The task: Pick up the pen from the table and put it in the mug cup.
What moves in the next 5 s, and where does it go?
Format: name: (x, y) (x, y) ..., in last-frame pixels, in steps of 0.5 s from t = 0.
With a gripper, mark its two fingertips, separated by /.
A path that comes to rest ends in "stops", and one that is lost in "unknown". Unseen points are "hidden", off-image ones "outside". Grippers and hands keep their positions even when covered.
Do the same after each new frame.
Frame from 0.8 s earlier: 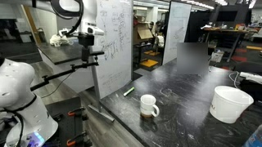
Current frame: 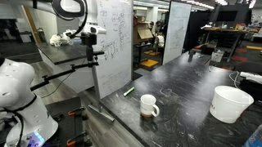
green and white pen: (129, 91) (129, 91) (129, 91) (129, 91) (129, 91) (129, 91) (129, 91) (130, 92) (132, 92) (135, 91) (141, 85)
gripper: (91, 67)/(91, 63) (114, 71)/(108, 67) (123, 78)/(115, 74) (127, 82)/(119, 79) (130, 87)/(122, 84) (132, 88)/(124, 85) (136, 90)/(128, 87) (136, 91)/(131, 89) (136, 90)/(134, 90) (141, 88)/(139, 87) (147, 80)/(145, 80)

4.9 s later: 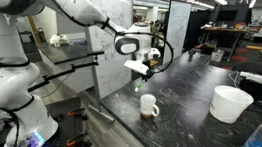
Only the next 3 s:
green and white pen: (140, 85) (146, 85) (149, 88) (151, 92) (150, 98) (146, 103) (146, 105)
gripper: (146, 81)/(144, 80) (152, 79)/(150, 78) (156, 81)/(153, 80) (158, 85)/(156, 85) (162, 88)/(155, 85) (161, 89)/(148, 86) (153, 84)/(141, 82)

